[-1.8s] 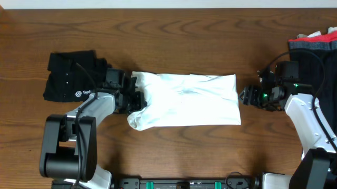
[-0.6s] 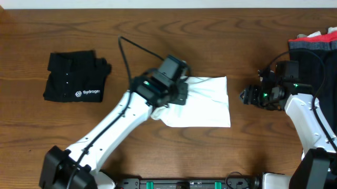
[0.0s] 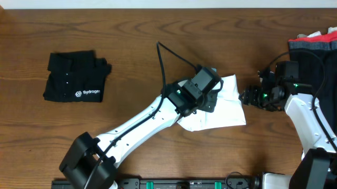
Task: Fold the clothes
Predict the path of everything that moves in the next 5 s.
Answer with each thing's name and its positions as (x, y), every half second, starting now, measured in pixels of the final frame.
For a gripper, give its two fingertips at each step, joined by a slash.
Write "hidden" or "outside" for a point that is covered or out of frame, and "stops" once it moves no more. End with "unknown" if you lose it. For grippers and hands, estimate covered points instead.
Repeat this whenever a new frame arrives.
white t-shirt with green print: (212, 103) (209, 103) (193, 101) (172, 99) (179, 98) (185, 97) (185, 97) (185, 97) (187, 96) (193, 93) (194, 92)
robot's left gripper: (209, 97)/(210, 97) (196, 94)/(197, 94) (153, 85)/(154, 85) (136, 77)/(137, 77) (196, 90)/(197, 91) (207, 101)/(222, 114) (148, 67)/(170, 74) (104, 71)/(128, 73) (104, 70)/(128, 72) (104, 69)/(128, 71) (104, 67)/(129, 69)
robot's right gripper: (240, 97)/(254, 101) (242, 99)/(250, 102) (241, 99)/(249, 102) (240, 99)/(249, 102) (239, 99)/(248, 102) (237, 99)/(248, 102) (208, 97)/(218, 96) (187, 98)/(196, 94) (201, 88)/(201, 88) (216, 69)/(227, 67) (205, 83)/(215, 80)

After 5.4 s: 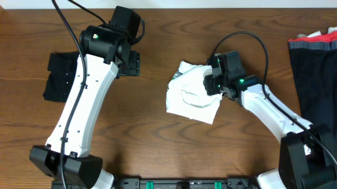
white t-shirt with green print: (194, 92) (194, 92) (198, 89) (200, 89) (201, 90) (201, 90) (202, 90) (202, 91) (202, 92) stops
robot's left gripper: (104, 67)/(129, 69) (104, 67)/(129, 69) (103, 67)/(130, 69) (103, 67)/(130, 69) (103, 65)/(132, 67) (103, 65)/(132, 67) (103, 65)/(132, 67) (103, 64)/(132, 66) (103, 63)/(132, 65) (107, 65)/(137, 66) (133, 87)/(158, 91)
robot's right gripper: (204, 82)/(210, 81) (202, 83)/(209, 82) (226, 63)/(226, 63) (228, 74)/(243, 73) (202, 99)/(213, 95) (201, 107)/(207, 105) (200, 112)/(206, 109) (216, 106)/(216, 106) (225, 113)/(226, 113) (222, 96)/(236, 95) (208, 101)/(217, 102)

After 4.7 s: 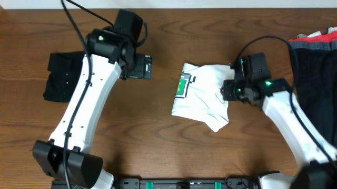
white t-shirt with green print: (203, 94) (203, 94) (203, 94) (203, 94) (209, 94) (209, 96) (207, 99) (204, 102) stops
robot's left gripper: (116, 70)/(145, 73) (145, 95)/(168, 100) (164, 113)/(184, 121) (168, 108)/(181, 114) (168, 106)/(183, 113) (184, 109)/(198, 116) (185, 120)/(186, 120) (171, 120)/(187, 124) (163, 82)/(182, 88) (163, 86)/(182, 91) (163, 85)/(182, 91)
robot's right gripper: (219, 90)/(230, 90) (207, 102)/(213, 102) (208, 101)/(211, 101) (211, 98)/(211, 98) (222, 93)/(222, 93) (222, 94)/(223, 94) (225, 94)/(225, 94) (218, 91)/(227, 92) (214, 89)/(218, 90) (209, 93)/(215, 95) (213, 91)/(213, 91)

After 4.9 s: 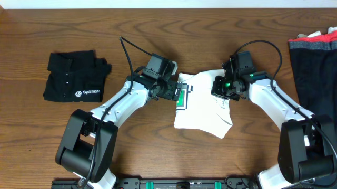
white t-shirt with green print: (204, 102) (207, 104) (207, 104) (207, 104) (203, 101) (195, 97) (195, 97) (193, 92) (191, 85) (191, 82) (191, 82)
robot's left gripper: (163, 85)/(182, 91) (162, 85)/(183, 91) (175, 74)/(194, 81) (186, 79)/(196, 82) (177, 82)/(177, 82) (159, 73)/(172, 74) (156, 69)/(170, 72) (156, 69)/(170, 72) (161, 71)/(175, 76) (159, 78)/(171, 83) (158, 83)/(169, 88)
robot's right gripper: (212, 91)/(212, 91) (223, 99)/(223, 99) (224, 98)/(224, 98) (224, 97)/(224, 97) (227, 97)/(227, 97) (216, 106)/(222, 106) (207, 119)/(220, 120) (206, 118)/(210, 119) (210, 91)/(224, 92) (209, 105)/(218, 110) (188, 106)/(198, 112)

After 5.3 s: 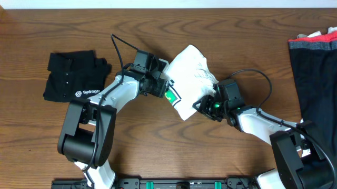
white t-shirt with green print: (191, 82) (195, 81) (199, 80) (199, 80) (199, 81) (199, 81) (197, 82) (195, 84) stops
robot's left gripper: (157, 83)/(169, 88) (154, 81)/(172, 88) (157, 77)/(175, 84) (163, 82)/(171, 85) (162, 81)/(172, 85) (169, 84)/(170, 85) (162, 85)/(163, 85) (159, 90)/(159, 90) (148, 86)/(153, 87) (151, 101)/(159, 98) (137, 101)/(151, 96)
robot's right gripper: (194, 105)/(199, 108) (216, 95)/(221, 97) (211, 94)/(217, 97) (205, 103)/(210, 106) (209, 103)/(209, 103) (211, 103)/(211, 103) (214, 105)/(214, 105) (214, 106)/(214, 106) (213, 104)/(220, 106) (233, 89)/(241, 94) (232, 88)/(242, 94)

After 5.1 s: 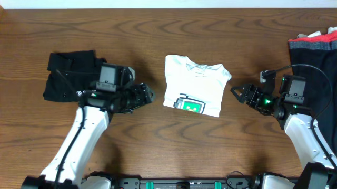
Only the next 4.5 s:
white t-shirt with green print: (195, 86) (195, 86) (197, 85) (200, 85) (202, 87) (202, 92) (201, 92) (201, 92) (201, 94) (201, 96)
robot's left gripper: (140, 100)/(155, 94) (154, 94)/(168, 90) (167, 93)/(179, 91) (176, 87)/(187, 87) (184, 94)/(185, 94) (185, 99)/(186, 99) (179, 96)/(191, 95) (185, 94)/(196, 95) (191, 95)/(194, 95) (186, 98)/(187, 98)
robot's right gripper: (231, 89)/(242, 95) (232, 90)/(242, 96) (232, 90)/(242, 96) (233, 91)/(243, 97) (229, 94)/(233, 95) (216, 100)/(216, 100) (214, 99)/(214, 99) (214, 100)/(214, 100) (214, 100)/(214, 100) (217, 101)/(217, 101)

